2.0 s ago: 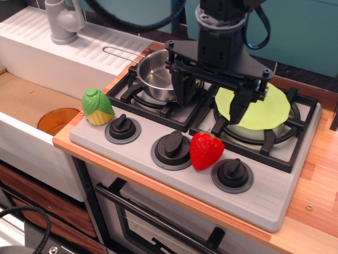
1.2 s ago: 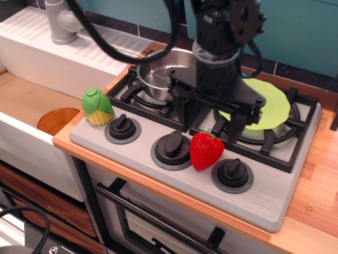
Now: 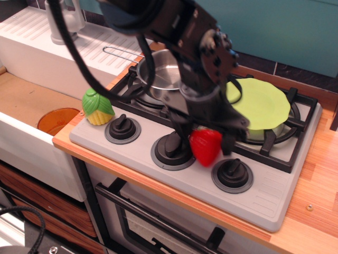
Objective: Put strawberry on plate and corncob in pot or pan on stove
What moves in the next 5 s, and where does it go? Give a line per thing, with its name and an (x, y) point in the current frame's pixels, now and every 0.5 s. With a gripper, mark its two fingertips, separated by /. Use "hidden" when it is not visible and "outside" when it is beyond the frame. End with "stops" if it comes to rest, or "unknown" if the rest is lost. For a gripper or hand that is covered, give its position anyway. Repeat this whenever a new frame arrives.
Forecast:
red toy strawberry: (205, 147) (206, 147) (206, 140) (228, 92) (245, 85) (256, 93) (262, 109) (265, 108) stops
black robot gripper: (184, 140)/(227, 154) (187, 144)/(227, 158) (187, 140)/(227, 154) (208, 93)/(250, 107) (224, 86)/(265, 98) (236, 95)/(276, 105) (238, 100)/(283, 113) (224, 84)/(270, 97) (191, 49)/(234, 61) (174, 46)/(215, 60) (137, 51)/(177, 70)

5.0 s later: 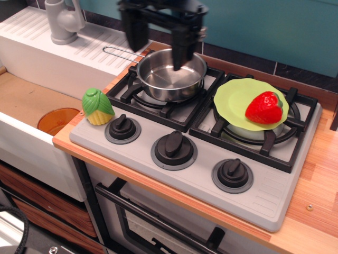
green and yellow toy corncob: (98, 107) (98, 107) (98, 107) (98, 107) (98, 107) (98, 107) (98, 107) (98, 108) (97, 112) (112, 65) (157, 40)
black robot gripper: (137, 51)/(177, 70) (111, 57)/(149, 76) (100, 66)/(136, 84) (89, 75)/(123, 91) (78, 84)/(111, 99) (75, 88)/(106, 104) (78, 96)/(109, 113) (82, 105)/(113, 120) (82, 110)/(110, 122) (97, 64)/(128, 75) (140, 42)/(173, 51)

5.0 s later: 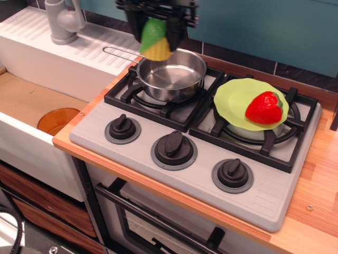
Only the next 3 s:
green and yellow toy corncob: (157, 40) (191, 57) (186, 57) (170, 61) (164, 69) (162, 72) (162, 72)
black robot gripper: (140, 42)/(173, 51) (176, 58)/(207, 68) (172, 58)/(202, 68) (155, 59)/(185, 69) (144, 55)/(180, 66) (152, 44)/(191, 56) (104, 9)/(140, 21)

